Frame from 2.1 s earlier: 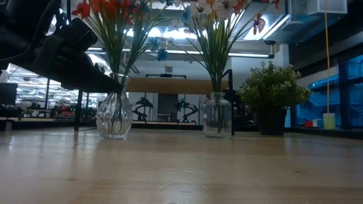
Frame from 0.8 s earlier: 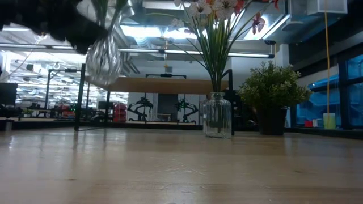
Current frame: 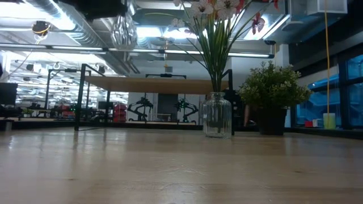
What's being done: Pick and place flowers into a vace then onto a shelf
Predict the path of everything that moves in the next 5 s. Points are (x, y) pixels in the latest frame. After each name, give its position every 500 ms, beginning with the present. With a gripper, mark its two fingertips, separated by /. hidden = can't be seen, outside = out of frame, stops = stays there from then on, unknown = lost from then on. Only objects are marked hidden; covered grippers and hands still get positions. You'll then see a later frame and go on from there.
teardrop glass vase with red and blue flowers: (124, 29) (129, 46) (130, 55) (132, 64) (134, 67) stops
robot's left gripper: (126, 13)/(127, 10) (131, 32)/(133, 30) (136, 43)/(138, 42) (134, 50)/(137, 49) (136, 56)/(138, 55) (137, 57)/(140, 56) (136, 58)/(140, 57) (135, 56)/(140, 53) (133, 55)/(138, 53) (118, 42)/(120, 38) (102, 19)/(102, 18)

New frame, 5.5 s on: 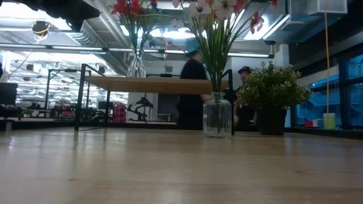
ribbed glass bottle vase with white and red flowers: (217, 116) (217, 116) (217, 116) (217, 116) (217, 116) (217, 116) (217, 116) (217, 116) (209, 116) stops
robot's left gripper: (99, 14)/(99, 14) (98, 9)/(98, 9) (96, 13)/(96, 13) (96, 17)/(96, 17) (96, 20)/(96, 20) (96, 20)/(95, 20) (96, 20)/(95, 20) (94, 26)/(94, 26) stops
robot's right gripper: outside outside outside outside (231, 16)/(245, 34) (235, 42)/(255, 52) (233, 93)/(252, 94) (217, 103)/(235, 104) (203, 103)/(220, 105) (195, 108)/(211, 111) (196, 108)/(209, 111)

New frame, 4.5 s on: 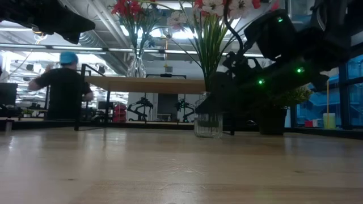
ribbed glass bottle vase with white and red flowers: (208, 116) (207, 115) (207, 114) (207, 91) (206, 62) (205, 41) (201, 36) (196, 37) (194, 44) (191, 55) (189, 66)
robot's left gripper: (94, 26)/(94, 26) (94, 26)/(94, 26) (94, 26)/(94, 26) (94, 26)/(94, 26) (94, 26)/(94, 26) (94, 27)/(94, 27) (94, 27)/(94, 27) (101, 33)/(101, 33) (105, 37)/(105, 37) (106, 44)/(106, 44) (106, 46)/(106, 46)
robot's right gripper: (195, 108)/(211, 111) (196, 108)/(209, 111) (195, 105)/(208, 108) (195, 80)/(206, 86) (197, 49)/(207, 59) (197, 15)/(205, 30) (194, 20)/(201, 32) (190, 26)/(196, 36) (187, 37)/(193, 45) (184, 59)/(190, 65) (182, 62)/(189, 67)

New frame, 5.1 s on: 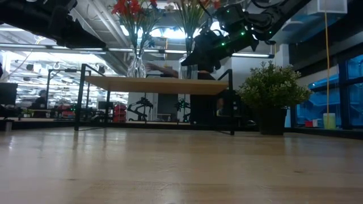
robot's left gripper: (106, 46)/(106, 46) (106, 46)/(106, 46) (105, 47)/(105, 47) (105, 47)/(105, 47) (105, 47)/(105, 47) (105, 47)/(105, 47) (105, 48)/(105, 48) (105, 48)/(105, 48) (105, 48)/(105, 48) (105, 47)/(105, 47) (97, 31)/(96, 31)
robot's right gripper: (182, 62)/(189, 67) (183, 62)/(189, 68) (180, 64)/(187, 69) (181, 67)/(188, 72) (180, 67)/(188, 72) (181, 68)/(189, 74) (187, 61)/(194, 67) (198, 54)/(206, 61) (195, 50)/(202, 57) (206, 33)/(208, 45) (215, 42)/(215, 45)

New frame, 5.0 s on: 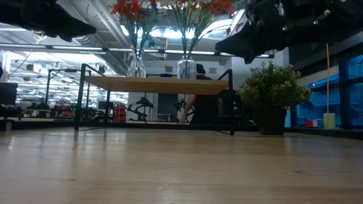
robot's left gripper: (97, 31)/(96, 31) (91, 24)/(91, 24) (98, 41)/(98, 41) (101, 44)/(101, 43) (101, 43)/(101, 43) (101, 47)/(101, 47) (101, 50)/(100, 50) (100, 54)/(100, 54) stops
robot's right gripper: (215, 42)/(215, 45) (220, 32)/(220, 32) (222, 35)/(222, 35) (242, 18)/(242, 18) (277, 18)/(277, 18) (281, 36)/(281, 36) (281, 41)/(281, 41) (282, 40)/(281, 41) (282, 40)/(281, 41) (289, 49)/(288, 50) (291, 44)/(290, 46)

